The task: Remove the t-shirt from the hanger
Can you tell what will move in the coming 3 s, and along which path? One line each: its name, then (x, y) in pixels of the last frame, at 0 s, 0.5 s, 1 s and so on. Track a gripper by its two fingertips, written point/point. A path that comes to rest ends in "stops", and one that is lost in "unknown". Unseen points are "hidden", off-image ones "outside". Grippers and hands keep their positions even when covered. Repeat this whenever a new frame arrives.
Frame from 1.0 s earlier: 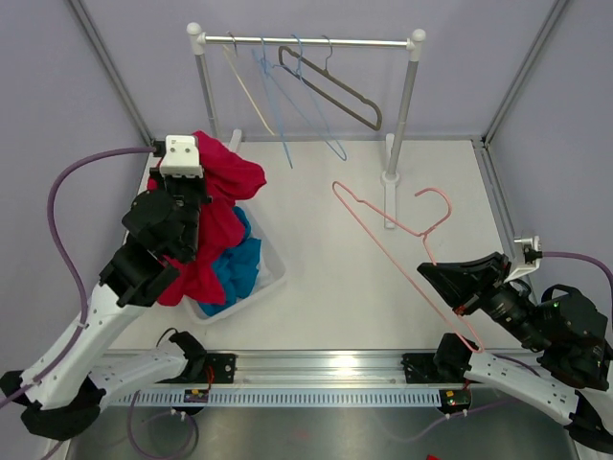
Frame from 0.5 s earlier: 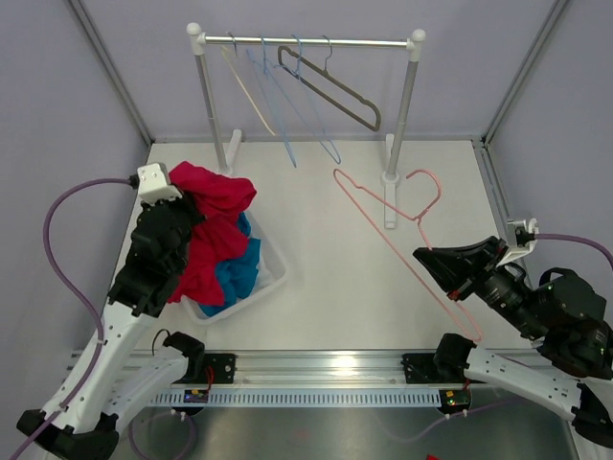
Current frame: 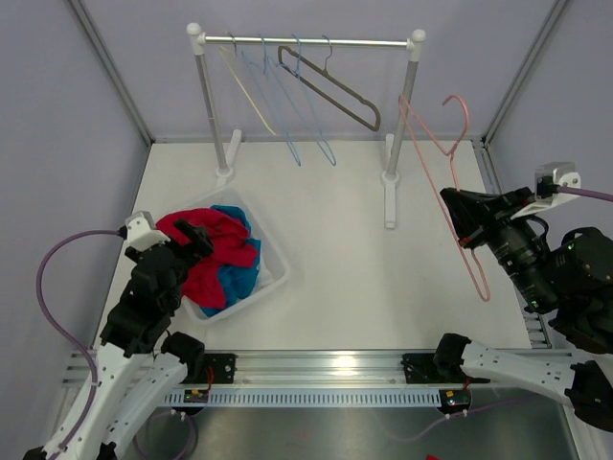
pink wire hanger: (445, 187) (424, 144) (397, 118) (384, 92) (371, 106) (364, 101) (357, 96)
robot's left gripper: (171, 244)/(203, 227) (183, 244)/(214, 243) (201, 257)/(230, 269) (202, 257)/(231, 270) (200, 256)/(230, 267) stops
robot's right gripper: (442, 188)/(442, 188) (417, 138)/(417, 138) (395, 117)/(395, 117) (378, 98)/(378, 98) (372, 113)/(404, 117) (412, 207)/(439, 210) (434, 248)/(459, 249)

